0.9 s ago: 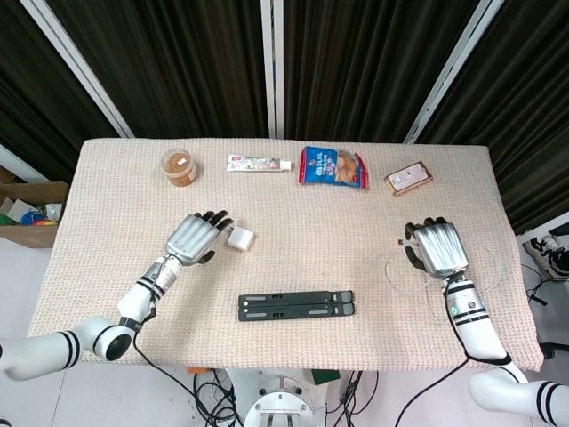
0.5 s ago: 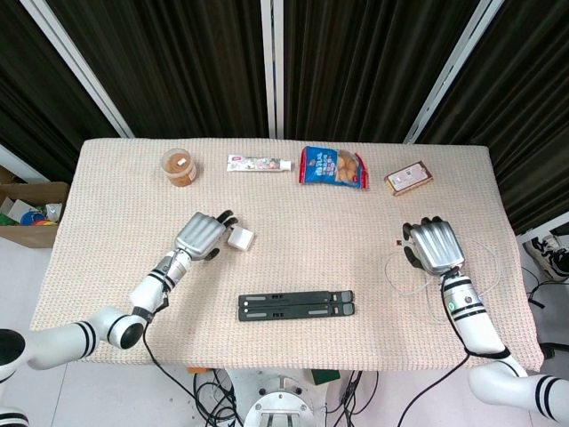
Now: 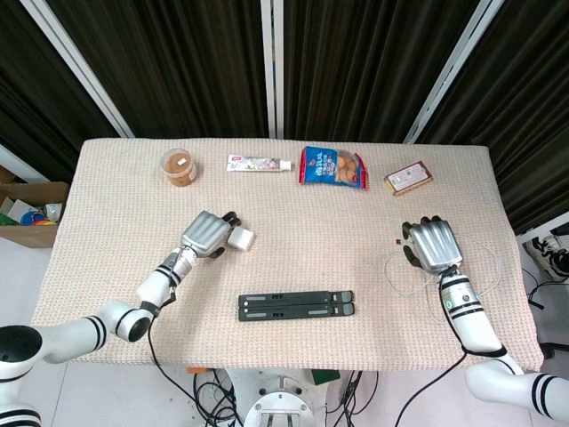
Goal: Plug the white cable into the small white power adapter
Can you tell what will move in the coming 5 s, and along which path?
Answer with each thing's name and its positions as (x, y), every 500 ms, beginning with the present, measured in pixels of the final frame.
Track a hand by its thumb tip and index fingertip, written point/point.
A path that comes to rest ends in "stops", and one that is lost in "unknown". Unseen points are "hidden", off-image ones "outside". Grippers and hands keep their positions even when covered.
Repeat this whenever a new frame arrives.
small white power adapter: (241, 238) (241, 239) (242, 240) (248, 238) (256, 233) (265, 230) (271, 229) (275, 228) stops
white cable: (441, 273) (441, 273) (441, 273) (437, 271) (425, 272) (417, 271) (414, 271) stops
left robot hand: (223, 249)/(240, 222) (229, 250)/(244, 224) (230, 250)/(240, 227) (237, 250)/(244, 225) (246, 246)/(252, 220) (254, 243)/(260, 217) (261, 242)/(267, 216) (265, 242)/(271, 215) stops
right robot hand: (405, 246)/(405, 238) (404, 247)/(405, 238) (405, 247)/(405, 239) (376, 240)/(375, 230) (328, 236)/(324, 226) (304, 233)/(298, 223) (297, 231)/(292, 221) (296, 230)/(291, 221) stops

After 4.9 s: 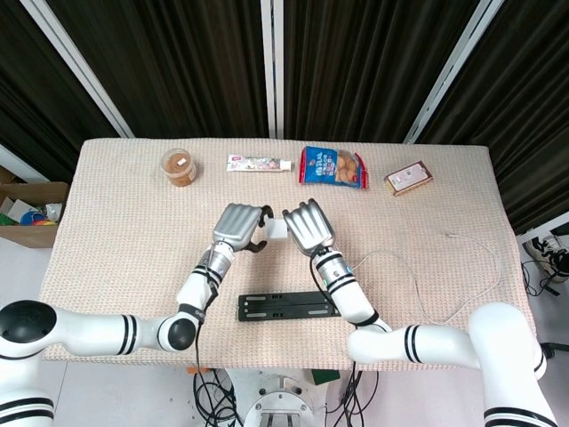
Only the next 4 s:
small white power adapter: (276, 228) (276, 227) (276, 227) (276, 228) (278, 229) (279, 230) (276, 230) (258, 227) (246, 225)
left robot hand: (266, 242)/(271, 216) (266, 242)/(271, 216) (267, 242)/(271, 216) (266, 242)/(271, 216) (267, 242)/(273, 217) (268, 243)/(274, 217) (266, 243)/(271, 218) (246, 239)/(255, 214) (205, 228)/(215, 196)
right robot hand: (293, 230)/(288, 222) (292, 230)/(287, 220) (291, 230)/(286, 219) (298, 233)/(292, 214) (300, 233)/(295, 214) (298, 232)/(293, 215) (300, 242)/(287, 201) (320, 245)/(306, 189) (376, 245)/(370, 185)

